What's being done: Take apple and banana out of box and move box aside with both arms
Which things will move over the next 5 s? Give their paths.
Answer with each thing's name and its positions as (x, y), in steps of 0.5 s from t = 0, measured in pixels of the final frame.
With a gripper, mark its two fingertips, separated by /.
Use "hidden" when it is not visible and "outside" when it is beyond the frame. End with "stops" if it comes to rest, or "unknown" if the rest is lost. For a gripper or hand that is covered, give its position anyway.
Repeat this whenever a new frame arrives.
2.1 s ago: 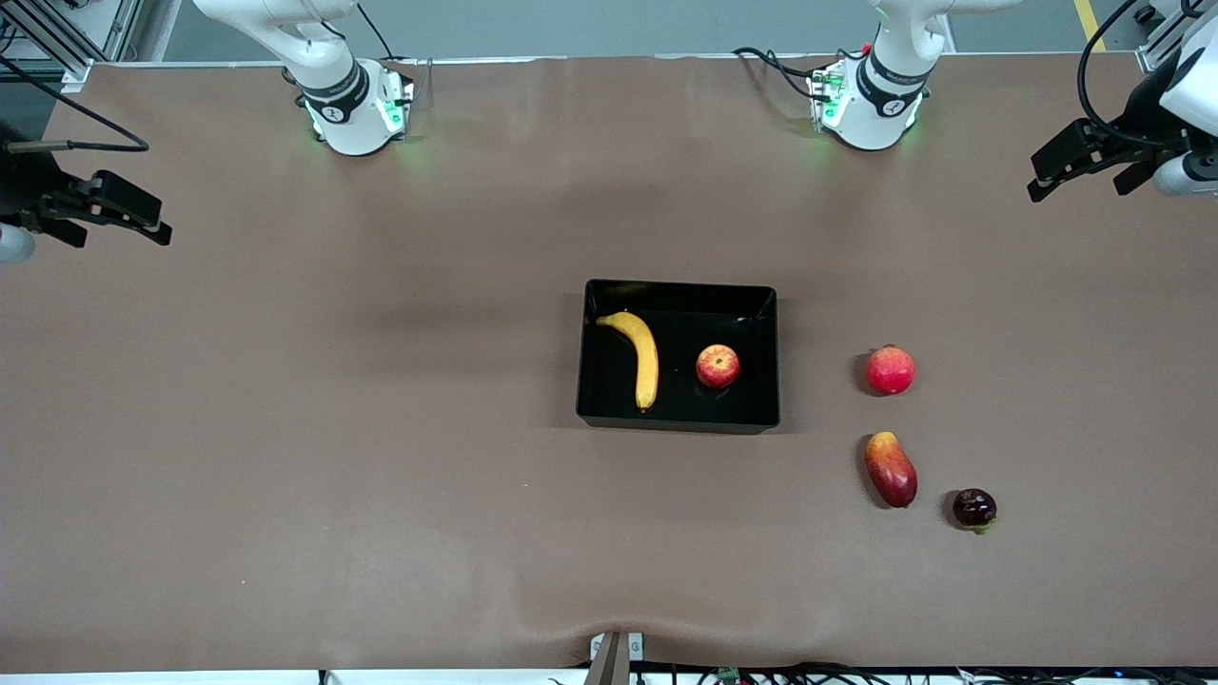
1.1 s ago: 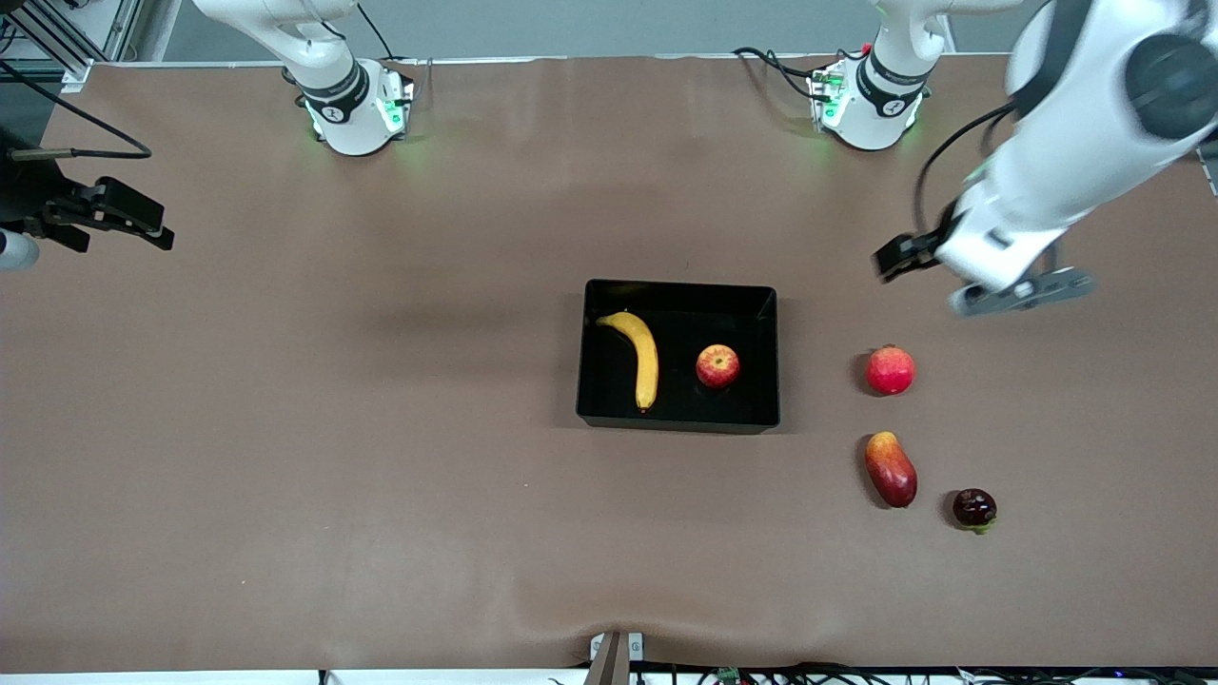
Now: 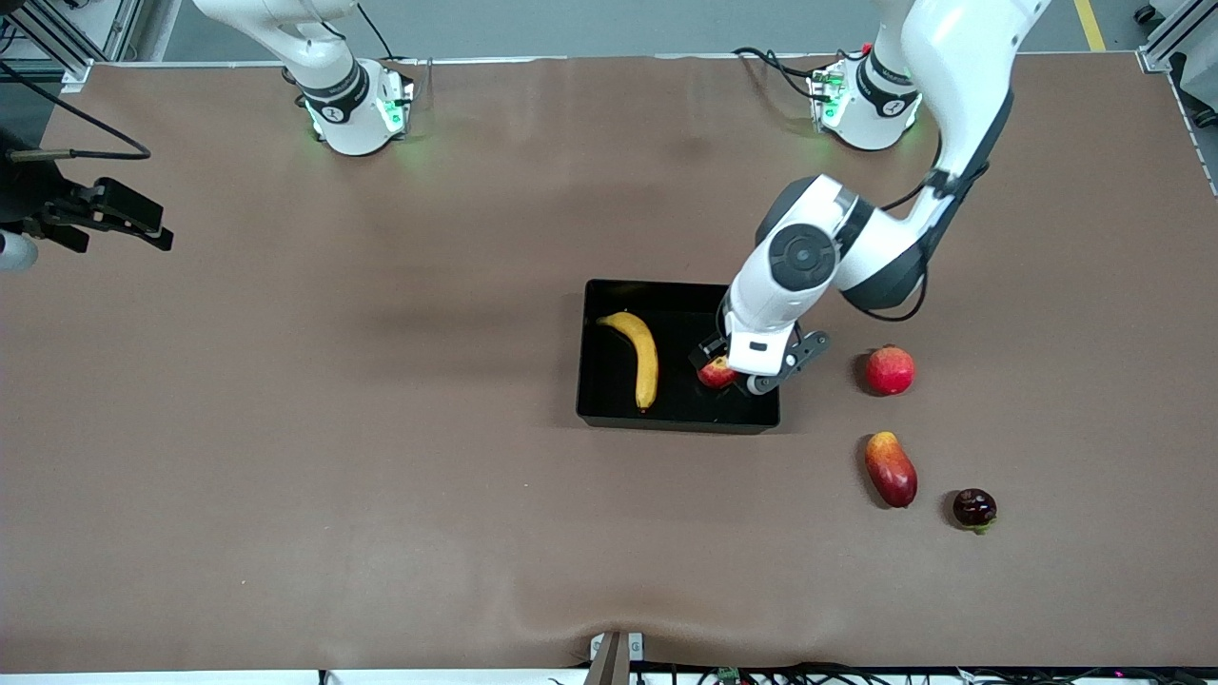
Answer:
red-yellow apple: (718, 365) (718, 365) hidden hidden (822, 382) (931, 411) (957, 430) hidden hidden hidden hidden
robot's left gripper: (704, 359)/(747, 329) (696, 371)/(736, 342) (699, 371)/(729, 349) (709, 370)/(742, 347) (815, 379)/(855, 355) (921, 409)/(960, 389) (939, 439)/(975, 424) (925, 444)/(964, 428) (885, 426)/(935, 405) (713, 377)/(760, 351) (643, 376)/(689, 355)
robot's right gripper: (91, 245)/(168, 243) (90, 245)/(168, 243) (91, 245)/(169, 242) (118, 266)/(191, 264) (149, 277)/(216, 279) (187, 303)/(245, 306) (202, 324)/(258, 326) (218, 335)/(272, 337) (225, 329)/(278, 331) stops

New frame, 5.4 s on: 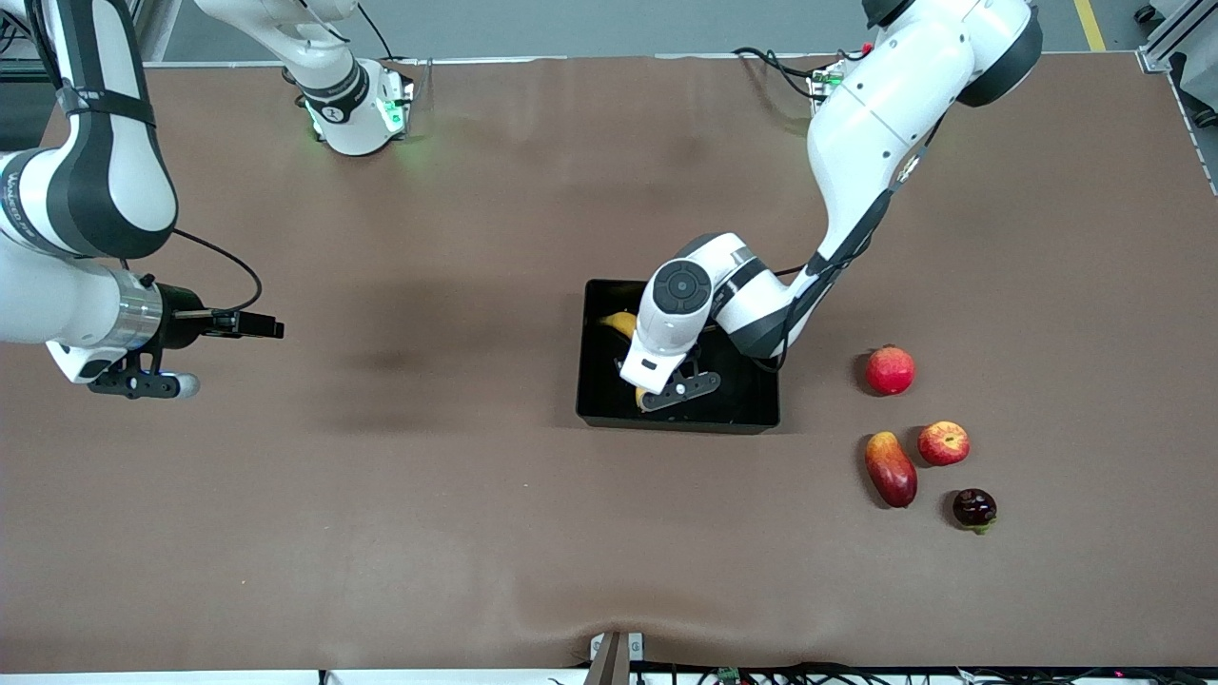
yellow banana: (638, 356) (638, 357) (636, 375) (666, 398) (810, 384) (972, 370) (994, 376) (988, 383) stops
black plastic box: (678, 356) (678, 356) (675, 361) (674, 369) (674, 369) (674, 369) (674, 369) (669, 372) (651, 381) (634, 390) (579, 397)
robot's left gripper: (627, 380)/(673, 365) (634, 379)/(662, 373) (632, 396)/(653, 392) (666, 434)/(690, 429) (823, 422)/(849, 419) (972, 395)/(996, 397) (998, 401)/(1021, 404) (987, 407)/(1018, 412) (1004, 406)/(1065, 411) (1065, 348)/(1147, 355) (1065, 324)/(1153, 331)
robot's right gripper: (227, 328)/(280, 331) (228, 328)/(280, 331) (228, 328)/(281, 330) (276, 332)/(329, 333) (395, 345)/(450, 339) (476, 344)/(529, 342) (530, 361)/(581, 358) (556, 386)/(606, 379) (567, 392)/(599, 387) (561, 397)/(563, 397) (491, 411)/(493, 411)

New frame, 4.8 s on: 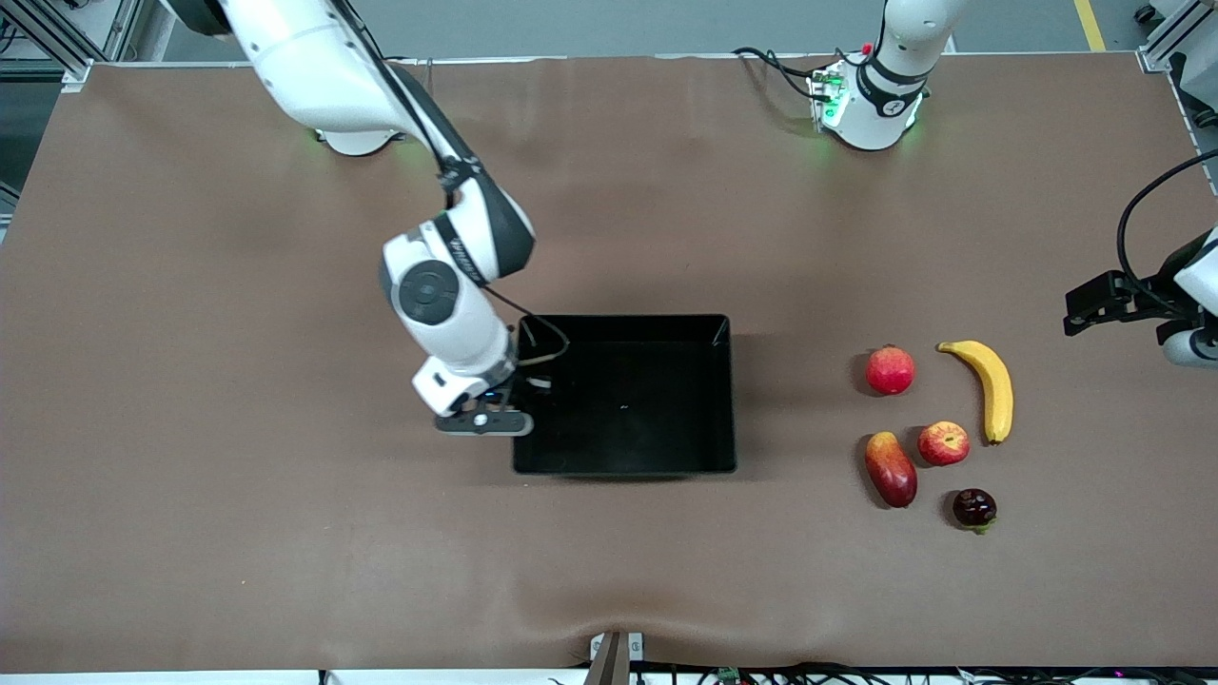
black plastic box: (624, 396) (518, 400) (411, 404) (323, 411) (285, 421) (278, 429) stops
robot's left gripper: (1070, 328)/(1156, 337) (1051, 319)/(1137, 324) (1051, 319)/(1137, 324) (1041, 317)/(1126, 323) (1033, 314)/(1116, 319) (1033, 314)/(1116, 319) (1016, 306)/(1094, 311) (1055, 263)/(1137, 257) (1089, 246)/(1171, 234) (1065, 247)/(1145, 238) (980, 241)/(1058, 235)
robot's right gripper: (524, 407)/(526, 407) (426, 419)/(428, 419) (337, 419)/(339, 419) (214, 413)/(216, 414) (196, 425)/(198, 425) (195, 429)/(197, 430) (190, 429)/(217, 431) (165, 424)/(216, 423) (134, 410)/(190, 406) (150, 365)/(210, 365) (131, 304)/(199, 301)

